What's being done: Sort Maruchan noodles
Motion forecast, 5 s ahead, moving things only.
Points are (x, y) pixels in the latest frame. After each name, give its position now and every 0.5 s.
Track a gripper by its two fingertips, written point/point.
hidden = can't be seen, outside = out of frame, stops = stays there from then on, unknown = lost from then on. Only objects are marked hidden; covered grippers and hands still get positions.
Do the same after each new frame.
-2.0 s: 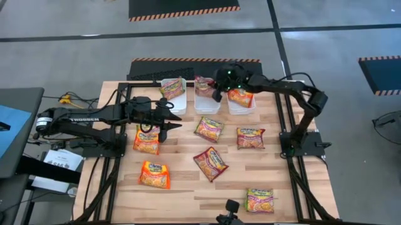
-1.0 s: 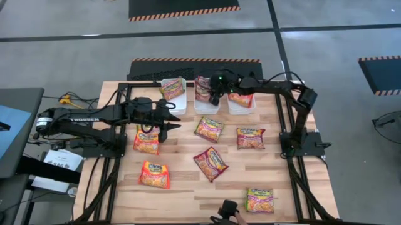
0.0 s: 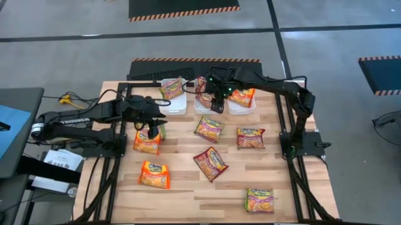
orange noodle packet: (147, 140) (147, 140) (147, 140) (147, 140) (146, 142) (146, 145) stops
robot's left gripper: (166, 117)/(167, 121) (148, 122)/(150, 125) (146, 128)/(148, 132) (148, 130)/(149, 134) (151, 135)/(152, 139) (149, 138)/(150, 141) (148, 130)/(149, 134) (146, 133)/(147, 137) (149, 139)/(149, 142) stops
robot's right gripper: (212, 104)/(215, 96) (214, 113)/(215, 104) (217, 126)/(218, 117) (214, 133)/(215, 123) stops

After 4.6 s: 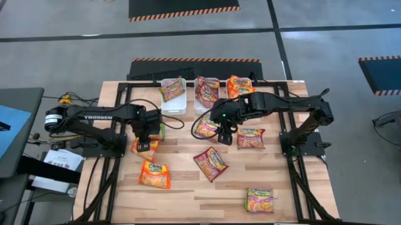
robot's left gripper: (148, 140)/(148, 144) (146, 141)/(147, 144) (146, 145)/(146, 145) (153, 145)/(153, 145) (148, 140)/(148, 140) (139, 141)/(139, 143) (146, 130)/(148, 137) (156, 136)/(156, 142) (157, 140)/(156, 147) (155, 145)/(154, 151) (153, 150)/(153, 150)
robot's right gripper: (215, 132)/(216, 123) (214, 133)/(216, 123) (214, 129)/(216, 119) (215, 115)/(217, 106) (222, 129)/(224, 120) (220, 141)/(221, 131) stops

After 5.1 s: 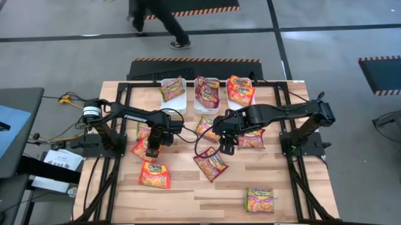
orange noodle packet: (146, 149) (158, 147) (164, 146) stops
robot's left gripper: (153, 150)/(153, 150) (164, 145)/(164, 145) (163, 137)/(163, 137) (164, 117)/(164, 117) (162, 113)/(162, 113) (154, 113)/(154, 113) (159, 115)/(160, 118) (164, 113)/(166, 117) (166, 112)/(168, 116) (165, 112)/(167, 116) (166, 119)/(168, 128)
robot's right gripper: (219, 141)/(221, 131) (219, 123)/(220, 115) (229, 122)/(231, 114) (232, 120)/(233, 112) (242, 118)/(244, 112) (233, 125)/(235, 119) (232, 124)/(233, 119) (230, 125)/(232, 120) (225, 130)/(227, 124) (219, 138)/(221, 133) (209, 147)/(210, 142)

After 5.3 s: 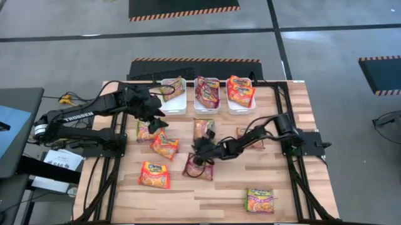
orange noodle packet: (164, 146) (164, 146) (164, 146) (164, 146) (165, 147) (165, 147) (166, 147) (172, 140) (181, 129) (190, 119) (191, 120)
robot's left gripper: (166, 116)/(168, 125) (165, 114)/(169, 122) (165, 118)/(166, 128) (167, 125)/(165, 135) (169, 133)/(167, 142) (168, 142)/(166, 149) (167, 148)/(167, 149) (176, 139)/(176, 139) (185, 122)/(185, 122) (189, 120)/(189, 120) (191, 121)/(191, 121)
robot's right gripper: (193, 145)/(195, 141) (174, 134)/(177, 129) (183, 107)/(187, 101) (205, 88)/(208, 83) (205, 90)/(208, 84) (205, 91)/(208, 85) (204, 91)/(207, 86) (218, 86)/(221, 79) (228, 98)/(231, 92) (213, 115)/(217, 106) (194, 117)/(199, 109)

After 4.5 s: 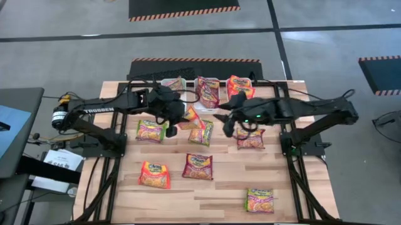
orange noodle packet: (190, 119) (191, 120) (191, 120) (192, 119) (192, 117) (209, 113) (239, 93) (239, 94) (238, 94) (239, 98) (239, 99)
robot's left gripper: (189, 120)/(189, 120) (191, 121)/(191, 121) (190, 121)/(190, 121) (190, 119)/(190, 119) (192, 112)/(193, 119) (195, 104)/(196, 111) stops
robot's right gripper: (213, 115)/(217, 106) (194, 117)/(199, 109) (189, 120)/(193, 115) (190, 119)/(190, 118) (192, 116)/(193, 116) (211, 108)/(211, 107) (240, 85)/(241, 84) (246, 86)/(246, 86) (240, 90)/(240, 90) (239, 95)/(241, 94) (246, 98)/(250, 96)

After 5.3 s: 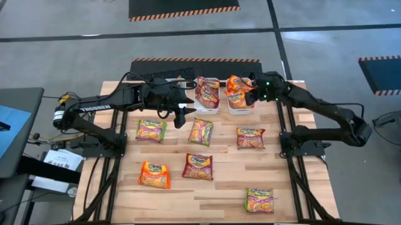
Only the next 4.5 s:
robot's left gripper: (194, 102)/(196, 109) (194, 102)/(196, 109) (193, 102)/(195, 109) (193, 103)/(194, 110) (191, 105)/(193, 112) (186, 105)/(187, 112) (173, 106)/(174, 113) (165, 113)/(166, 120) (159, 120)/(159, 127) (172, 127)/(173, 132)
robot's right gripper: (244, 93)/(249, 91) (235, 105)/(240, 104) (239, 104)/(244, 104) (239, 100)/(244, 100) (240, 101)/(246, 100) (241, 101)/(246, 100) (235, 111)/(238, 110) (215, 126)/(219, 125) (202, 133)/(206, 133) (206, 133)/(211, 133)

